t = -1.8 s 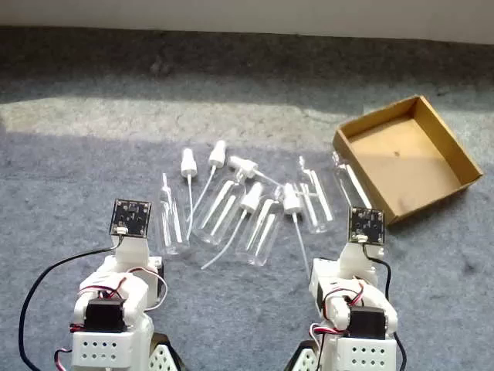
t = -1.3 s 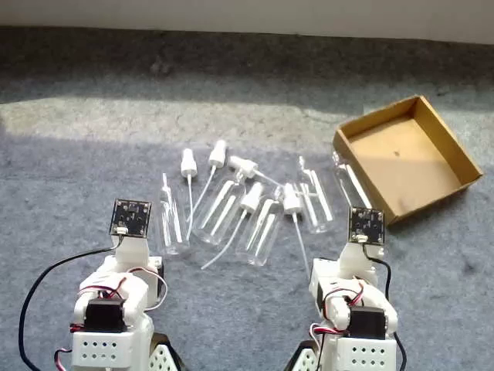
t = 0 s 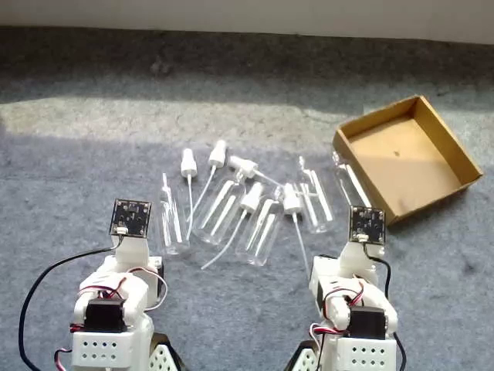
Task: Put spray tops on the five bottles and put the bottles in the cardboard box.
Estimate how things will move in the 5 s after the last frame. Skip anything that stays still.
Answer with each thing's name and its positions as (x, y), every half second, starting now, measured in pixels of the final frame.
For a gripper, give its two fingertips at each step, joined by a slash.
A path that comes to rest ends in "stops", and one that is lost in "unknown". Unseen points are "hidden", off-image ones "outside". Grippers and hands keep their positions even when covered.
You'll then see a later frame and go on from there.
right gripper: (324, 255)/(347, 257) (362, 245)/(383, 248) (395, 235)/(414, 239) (396, 224)/(419, 228) (354, 210)/(386, 209) (327, 176)/(364, 166) (326, 177)/(363, 166) (326, 183)/(363, 172) (326, 185)/(363, 174) (326, 192)/(361, 179) (330, 185)/(364, 174)

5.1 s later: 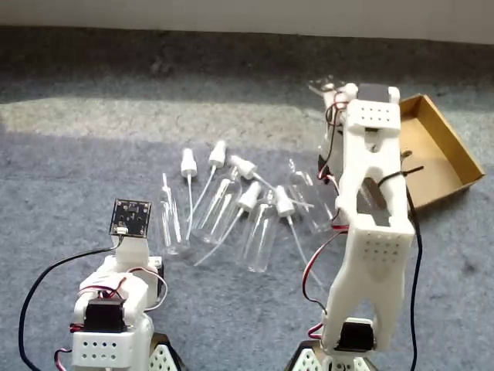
clear plastic bottle: (357, 185) hidden (379, 129) (368, 171) (353, 195) (334, 192) (312, 180) (301, 179) (298, 182) stops
left gripper: (139, 251)/(150, 253) (139, 251)/(150, 253) (139, 251)/(150, 253) (139, 251)/(150, 253) (138, 248)/(148, 250) (135, 241)/(145, 242) (131, 234)/(140, 235) (131, 215)/(141, 216) (146, 172)/(163, 173) (156, 163)/(175, 164) (163, 163)/(183, 165)
right gripper: (331, 183)/(364, 172) (352, 148)/(389, 140) (358, 125)/(401, 122) (347, 163)/(390, 162) (332, 184)/(374, 183) (307, 177)/(352, 174) (286, 163)/(331, 159) (277, 164)/(319, 159) (275, 167)/(316, 162) stops

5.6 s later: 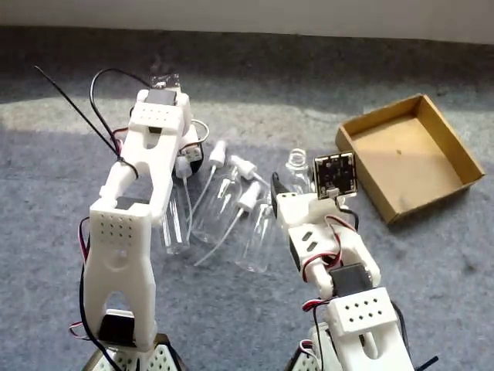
clear plastic bottle: (296, 186) (296, 187) (295, 187) (295, 187) (296, 185) (296, 183) (293, 186) (290, 189) (290, 189) (285, 192) (275, 196)
white spray top with tube: (186, 183) (193, 155) (201, 127) (215, 102) (253, 90) (281, 88) (266, 129) (256, 150) (272, 98) (272, 69) (265, 78)
left gripper: (171, 163)/(193, 165) (179, 135)/(200, 138) (187, 107)/(206, 110) (201, 82)/(221, 85) (241, 67)/(267, 71) (271, 63)/(302, 68) (257, 102)/(293, 112) (248, 122)/(287, 135) (260, 71)/(299, 78) (257, 43)/(297, 46) (246, 55)/(287, 57)
right gripper: (274, 172)/(315, 168) (273, 172)/(314, 167) (273, 172)/(312, 167) (273, 171)/(311, 166) (273, 164)/(312, 159) (273, 160)/(312, 154) (268, 165)/(307, 158) (264, 169)/(302, 161) (263, 169)/(302, 160) (259, 173)/(298, 164) (249, 181)/(287, 170)

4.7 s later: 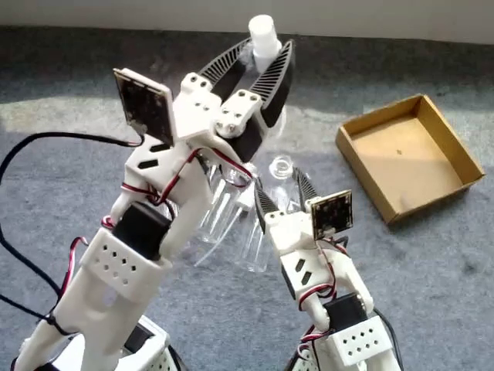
clear plastic bottle: (283, 193) (275, 196) (275, 196) (274, 196) (273, 197) stops
white spray top with tube: (269, 63) (267, 90) (271, 121) (273, 148) (270, 164) (268, 173) (269, 177) (267, 175) (267, 176) (270, 177) (271, 178)
left gripper: (252, 38)/(293, 40) (250, 68)/(289, 71) (259, 100)/(293, 106) (265, 128)/(295, 137) (266, 143)/(292, 154) (263, 151)/(289, 163) (261, 155)/(287, 165) (257, 156)/(284, 163) (259, 155)/(285, 164) (263, 156)/(288, 167) (265, 158)/(290, 169)
right gripper: (256, 176)/(296, 167) (249, 181)/(288, 170) (250, 182)/(289, 171) (252, 183)/(290, 171) (253, 185)/(291, 173) (251, 189)/(288, 177) (250, 193)/(286, 183) (249, 193)/(283, 182) (249, 194)/(283, 182) (251, 194)/(286, 183) (252, 194)/(287, 183)

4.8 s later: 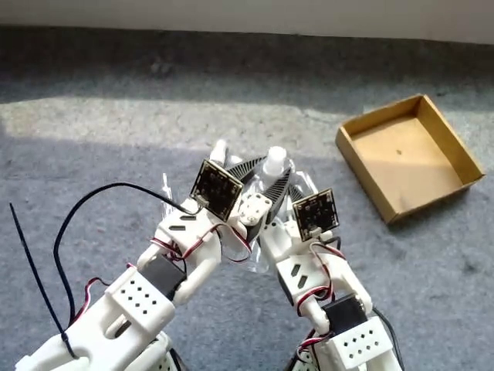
clear plastic bottle: (272, 199) (271, 200) (270, 200) (270, 199) (271, 199) (271, 199) (279, 196) (322, 172) (364, 149) (402, 125) (419, 101)
white spray top with tube: (272, 178) (270, 179) (269, 179) (271, 176) (272, 176) (272, 176) (281, 173) (329, 147) (376, 121) (417, 97) (435, 75)
left gripper: (266, 157)/(291, 168) (263, 159)/(289, 170) (260, 161)/(286, 173) (255, 162)/(284, 176) (249, 165)/(278, 179) (223, 184)/(253, 198) (167, 176)/(178, 180) (156, 201)/(167, 204) (146, 226)/(156, 228) (145, 234)/(154, 237) (147, 232)/(156, 234)
right gripper: (252, 194)/(288, 183) (251, 195)/(286, 184) (250, 195)/(285, 183) (250, 194)/(284, 181) (250, 194)/(283, 181) (251, 195)/(284, 181) (257, 190)/(293, 175) (300, 161)/(337, 157) (343, 132)/(381, 140) (384, 105)/(419, 119) (404, 86)/(435, 100)

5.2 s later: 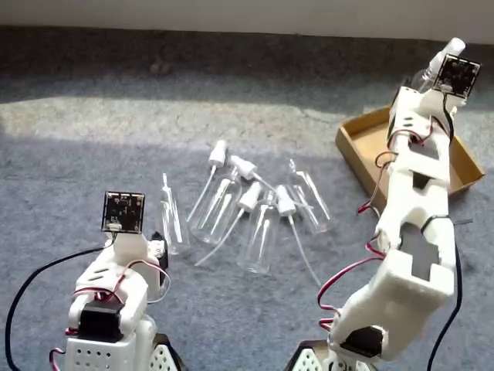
clear plastic bottle: (421, 91) (420, 87) (419, 92) (420, 93) (422, 94) (423, 95) hidden hidden hidden hidden (418, 124)
right gripper: (406, 80)/(437, 94) (406, 77)/(436, 91) (406, 81)/(435, 94) (407, 82)/(437, 96) (409, 84)/(439, 98) (410, 86)/(440, 100) (409, 91)/(441, 103) (408, 95)/(443, 106) (407, 101)/(444, 111) (407, 110)/(443, 119) (423, 104)/(461, 116)

